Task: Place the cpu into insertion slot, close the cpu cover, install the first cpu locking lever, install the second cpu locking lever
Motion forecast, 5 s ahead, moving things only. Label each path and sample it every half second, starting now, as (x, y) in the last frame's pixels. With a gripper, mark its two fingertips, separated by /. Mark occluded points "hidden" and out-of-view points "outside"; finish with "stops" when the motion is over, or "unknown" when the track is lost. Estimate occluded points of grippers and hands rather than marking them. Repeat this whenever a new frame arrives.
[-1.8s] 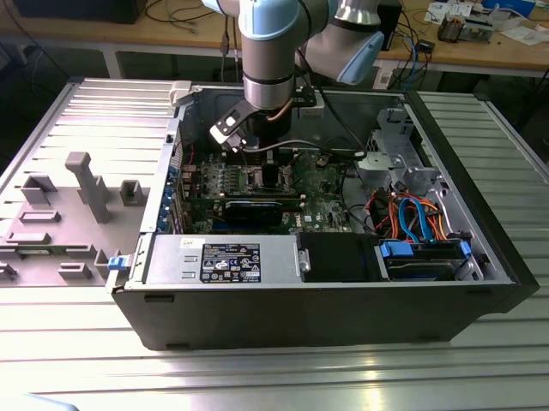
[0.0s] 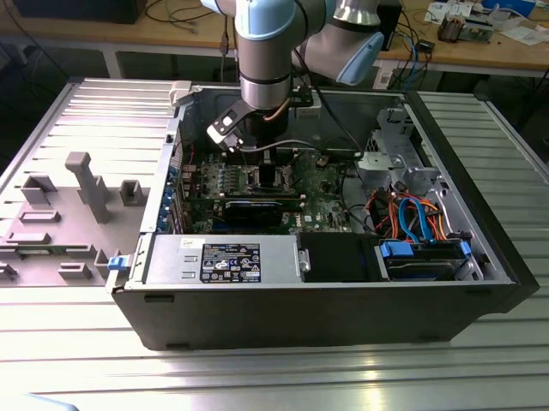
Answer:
gripper: (266, 189)/(266, 170) (267, 189)/(266, 170) (267, 190)/(266, 168) (268, 188)/(266, 166) (267, 182)/(267, 168) (266, 174)/(266, 174) stops

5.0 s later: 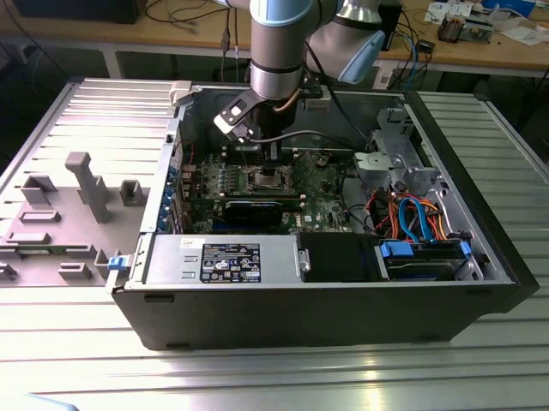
gripper: (268, 174)/(268, 174) (268, 174)/(268, 174) (269, 172)/(268, 172) (269, 170)/(269, 170) (269, 169)/(269, 169) (269, 165)/(269, 165) (270, 160)/(269, 160) (270, 157)/(270, 156) (270, 155)/(270, 154) (271, 155)/(271, 154) (277, 155)/(277, 155)

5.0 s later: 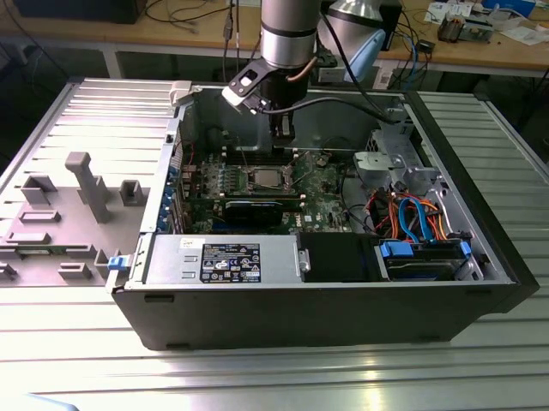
gripper: (277, 155)/(277, 155) (277, 154)/(277, 154) (278, 153)/(278, 153) (278, 152)/(278, 152) (278, 152)/(278, 152) (278, 152)/(278, 152) (281, 152)/(281, 152) (285, 152)/(285, 152) stops

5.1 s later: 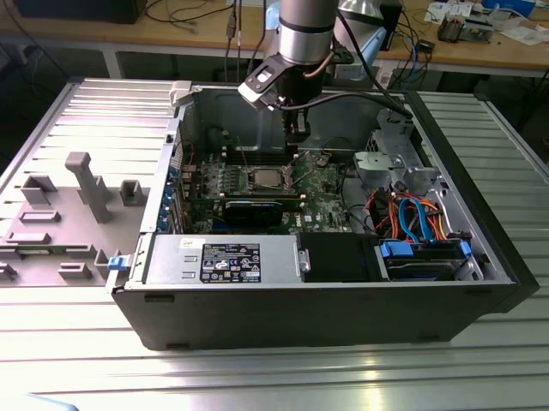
gripper: (289, 152)/(289, 152) (291, 152)/(291, 152) (293, 152)/(293, 152) (294, 152)/(294, 152) (296, 152)/(296, 152) (296, 152)/(296, 152) (306, 154)/(306, 153) (317, 155)/(317, 155) (323, 156)/(323, 156) (323, 159)/(323, 159) (321, 161)/(321, 161)

